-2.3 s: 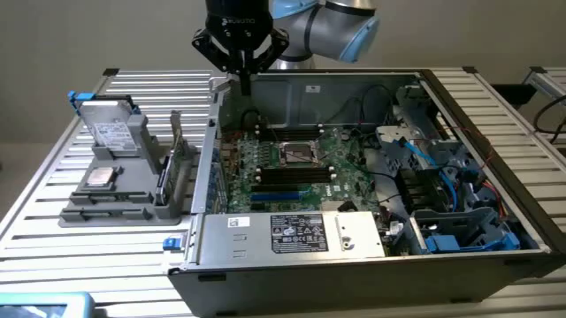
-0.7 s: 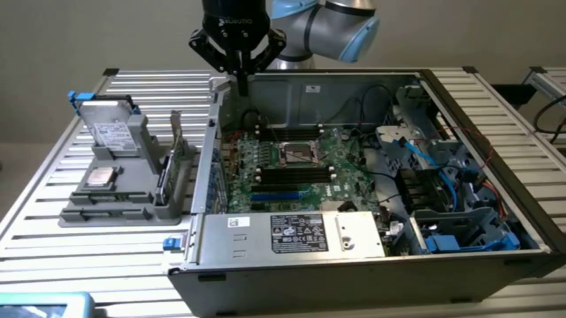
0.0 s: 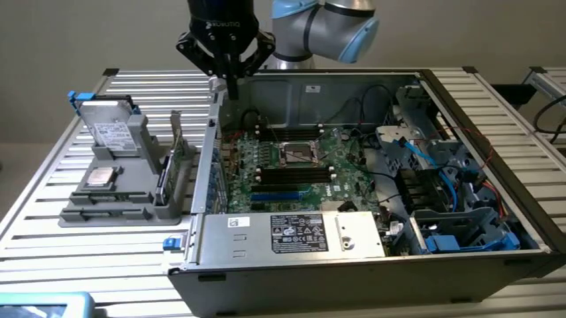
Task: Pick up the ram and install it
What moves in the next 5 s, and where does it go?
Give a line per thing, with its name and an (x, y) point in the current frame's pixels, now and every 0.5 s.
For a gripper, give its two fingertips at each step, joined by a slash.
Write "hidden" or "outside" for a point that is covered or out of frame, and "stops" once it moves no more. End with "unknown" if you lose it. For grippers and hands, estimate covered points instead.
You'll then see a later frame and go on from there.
gripper: (234, 96)/(233, 96) (225, 99)/(225, 99) (218, 104)/(218, 104) (208, 107)/(207, 107) (195, 110)/(194, 110) (183, 114)/(182, 114) (174, 119)/(174, 119) (166, 124)/(165, 124) (152, 129)/(152, 128) (138, 132)/(138, 132) (134, 135)/(133, 135)

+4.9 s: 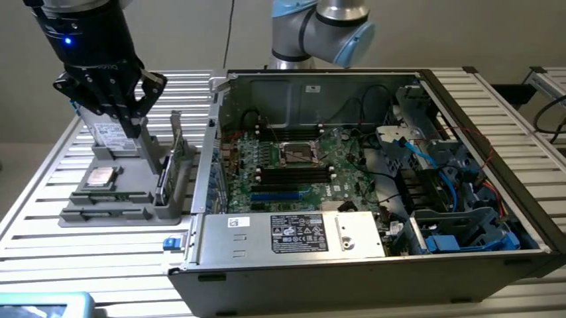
gripper: (134, 135)/(134, 135) (129, 138)/(129, 138) (120, 142)/(120, 142) (112, 147)/(112, 147) (107, 150)/(106, 150) (103, 152)/(103, 152) stops

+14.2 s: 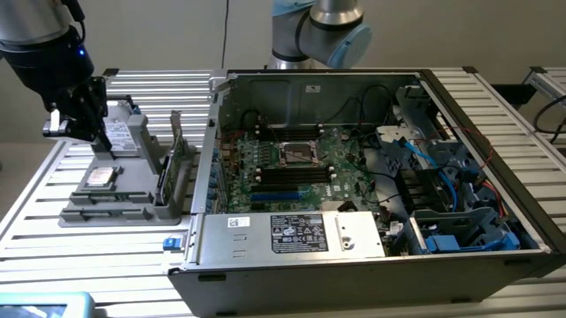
gripper: (104, 150)/(103, 151) (104, 149)/(103, 152) (103, 145)/(96, 157) (97, 148)/(89, 163) (98, 154)/(90, 169) (99, 161)/(91, 177) (100, 168)/(92, 185) (101, 175)/(93, 191) (102, 179)/(95, 196) (104, 183)/(97, 200) (103, 187)/(96, 203)

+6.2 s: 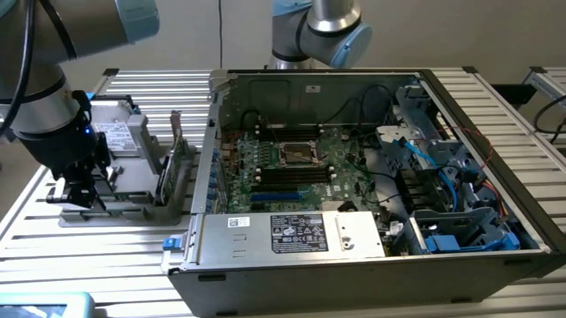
gripper: (106, 194)/(99, 210) (108, 197)/(101, 213) (110, 200)/(104, 216) (112, 201)/(106, 217) (113, 202)/(107, 218) (114, 203)/(108, 219) (115, 204)/(109, 220) (116, 206)/(110, 221) (115, 209)/(111, 219) (112, 212)/(111, 213) (107, 204)/(106, 206)

